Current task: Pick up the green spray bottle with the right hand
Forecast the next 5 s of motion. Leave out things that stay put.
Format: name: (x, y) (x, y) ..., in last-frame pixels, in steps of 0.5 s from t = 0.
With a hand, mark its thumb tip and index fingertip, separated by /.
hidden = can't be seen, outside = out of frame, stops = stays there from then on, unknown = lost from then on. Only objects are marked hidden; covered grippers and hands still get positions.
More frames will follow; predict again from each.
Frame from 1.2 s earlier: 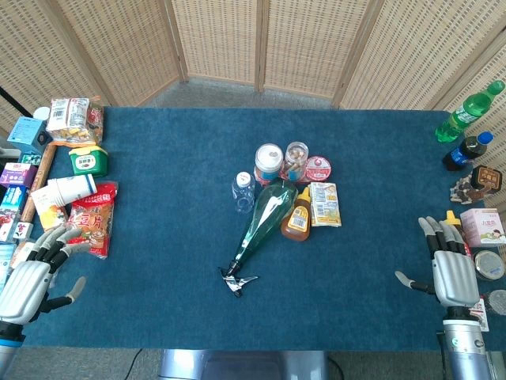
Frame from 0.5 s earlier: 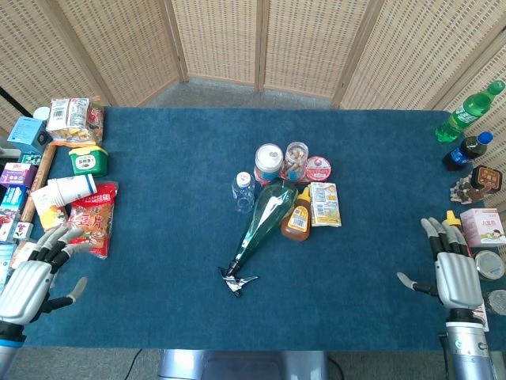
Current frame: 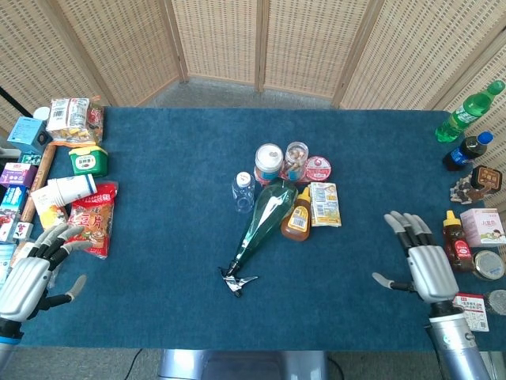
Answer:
green spray bottle: (263, 226) (263, 226) (263, 226) (263, 226) (263, 226) (263, 226) (263, 226) (265, 227) (280, 234) (306, 241) (318, 239)
amber honey bottle with yellow cap: (298, 216) (298, 216) (298, 216) (298, 216) (298, 216) (298, 216) (298, 216) (299, 216) (311, 222) (328, 229) (327, 229)
yellow and white pouch: (325, 204) (325, 204) (325, 204) (325, 204) (325, 204) (325, 204) (325, 204) (325, 204) (332, 204) (342, 203) (342, 203)
left robot hand: (84, 276)/(91, 243) (83, 279)/(90, 245) (80, 280)/(88, 247) (76, 280)/(84, 248) (73, 280)/(81, 247) (72, 279)/(79, 247) (74, 279)/(80, 246) (74, 281)/(80, 248) (75, 282)/(82, 249) (79, 283)/(87, 249) (84, 285)/(92, 251)
right robot hand: (373, 274)/(386, 215) (346, 275)/(338, 221) (311, 278)/(285, 231) (286, 277)/(252, 241) (275, 279)/(234, 249) (268, 273)/(226, 246) (265, 265)/(224, 240) (256, 261)/(224, 242) (256, 262)/(235, 247) (263, 264)/(254, 250) (265, 257)/(254, 240)

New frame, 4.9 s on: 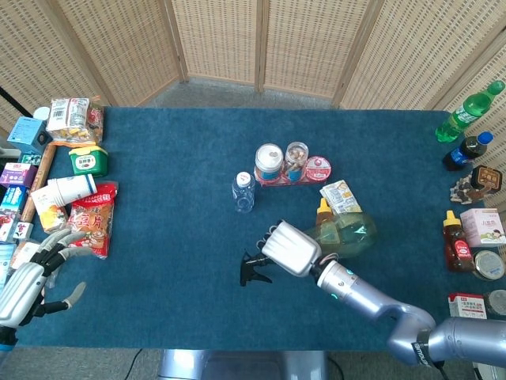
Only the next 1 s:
green spray bottle: (321, 243) (304, 222) (296, 210)
right robot hand: (266, 260)/(259, 245) (258, 245)/(236, 221) (250, 234)/(229, 209)

